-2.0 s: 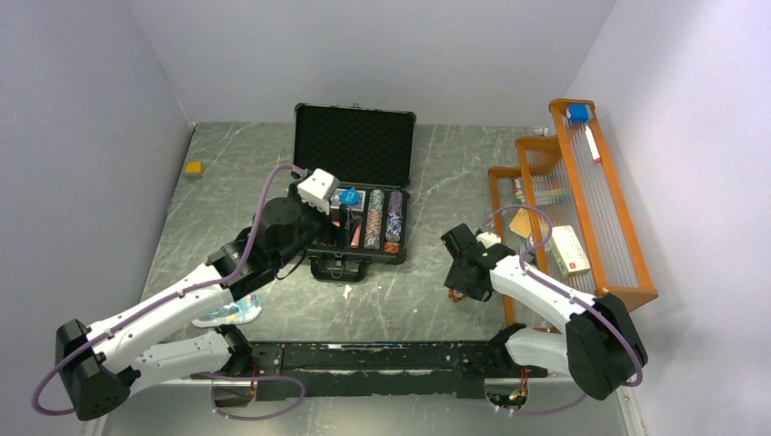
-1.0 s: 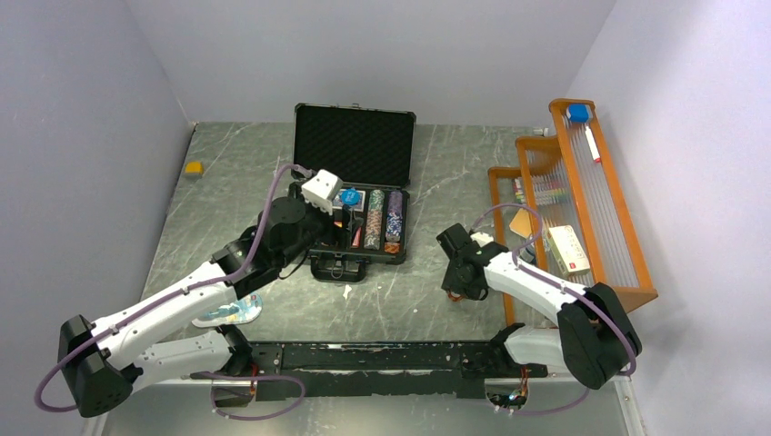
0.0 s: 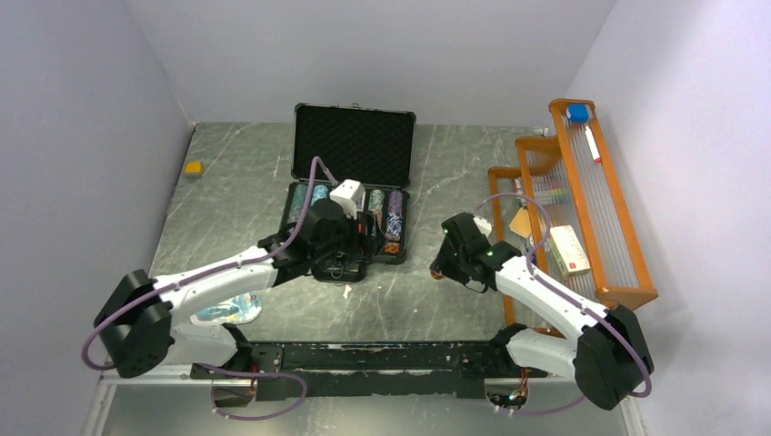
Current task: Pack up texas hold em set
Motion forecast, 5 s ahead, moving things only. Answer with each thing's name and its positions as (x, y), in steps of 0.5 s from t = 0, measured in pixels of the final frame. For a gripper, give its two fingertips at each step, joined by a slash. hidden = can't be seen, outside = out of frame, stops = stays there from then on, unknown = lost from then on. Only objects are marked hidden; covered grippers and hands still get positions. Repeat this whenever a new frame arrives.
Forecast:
small stack of orange poker chips: (437, 273) hidden hidden hidden (399, 241) hidden hidden hidden hidden hidden hidden
robot's left gripper: (359, 230)/(387, 238) (391, 245)/(409, 249) (402, 244)/(408, 245) (401, 244)/(402, 245) (399, 244)/(399, 245) (390, 257)/(391, 258) (389, 254)/(390, 255) (391, 250)/(391, 251) (391, 254)/(391, 255) (388, 249)/(388, 250) (383, 241)/(388, 250)
robot's right gripper: (434, 267)/(446, 273) (409, 241)/(419, 248) (402, 236)/(411, 244) (404, 228)/(420, 241) (431, 226)/(447, 242) (434, 234)/(449, 249) stops

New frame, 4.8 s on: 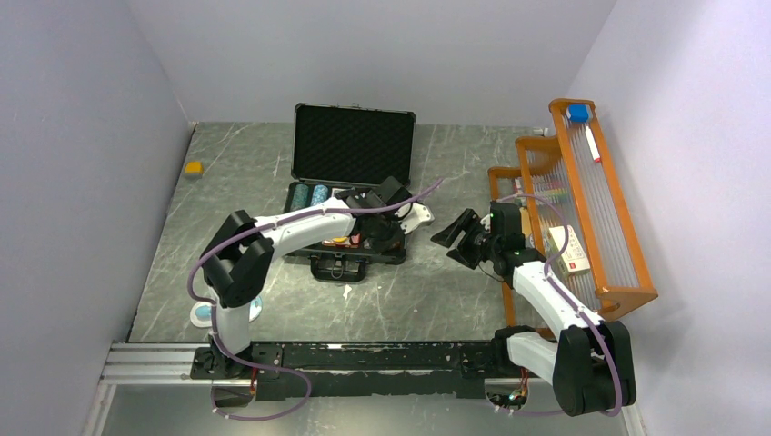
black poker case: (348, 191) (348, 191) (348, 191) (348, 191) (348, 191) (348, 191) (350, 193) (351, 205) (348, 224) (348, 230) (348, 230)
robot's left gripper: (385, 245)/(386, 248) (382, 233)/(389, 246) (331, 181)/(355, 196) (273, 180)/(310, 187) (277, 184)/(312, 190) (280, 186)/(315, 192) (279, 186)/(316, 191) (279, 188)/(317, 189) (278, 181)/(317, 180) (283, 198)/(319, 192) (308, 254)/(337, 248)
robot's right gripper: (433, 238)/(448, 252) (433, 238)/(448, 252) (434, 223)/(451, 234) (411, 158)/(433, 166) (407, 143)/(423, 145) (412, 143)/(414, 143) (421, 151)/(422, 151) (421, 177)/(422, 177) (405, 219)/(424, 212) (389, 248)/(413, 234) (386, 252)/(413, 248)

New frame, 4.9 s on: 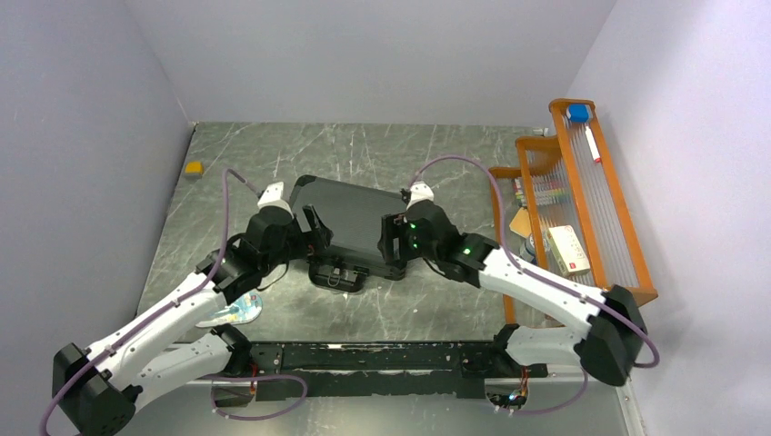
robot's left gripper: (298, 238)/(330, 231) (317, 272)/(343, 266) (324, 285)/(346, 277) (336, 276)/(351, 270) (335, 266)/(351, 263) (335, 261)/(350, 258) (334, 255)/(345, 250) (292, 215)/(319, 204) (268, 234)/(292, 219) (276, 238)/(292, 227) (279, 234)/(293, 223)
robot's right gripper: (380, 244)/(407, 238) (387, 252)/(414, 252) (385, 251)/(411, 252) (385, 251)/(411, 252) (385, 250)/(411, 251) (385, 250)/(411, 251) (385, 250)/(411, 251) (393, 240)/(419, 239) (369, 254)/(386, 249) (344, 279)/(356, 275) (337, 273)/(345, 271)

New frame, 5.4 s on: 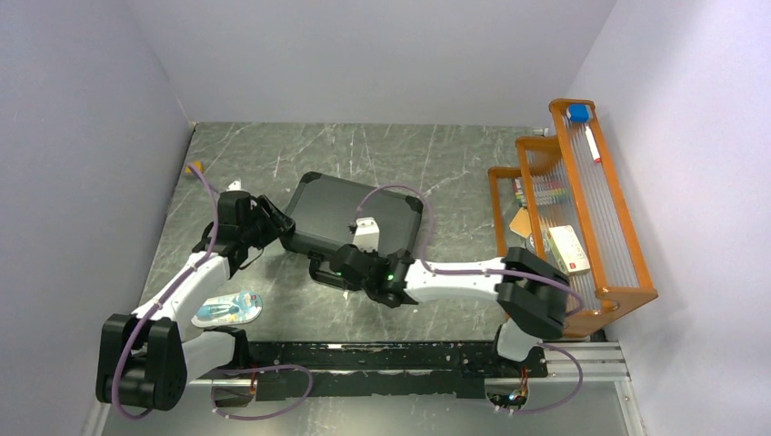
black poker case: (352, 226) (352, 226) (358, 222) (365, 217) stops
robot's left gripper: (278, 232)/(293, 223) (279, 234)/(298, 222) (292, 227)/(304, 220) (302, 230)/(311, 224) (302, 229)/(310, 224) (302, 228)/(309, 224) (302, 227)/(309, 224) (302, 228)/(309, 224) (302, 228)/(309, 224) (295, 226)/(303, 222) (222, 201)/(257, 193)
robot's right gripper: (345, 271)/(358, 269) (380, 274)/(401, 273) (400, 261)/(420, 261) (403, 248)/(421, 249) (367, 255)/(383, 254) (369, 261)/(376, 260) (369, 259)/(376, 258) (368, 257)/(372, 257) (369, 256)/(372, 256) (366, 244)/(377, 243) (433, 204)/(471, 206)

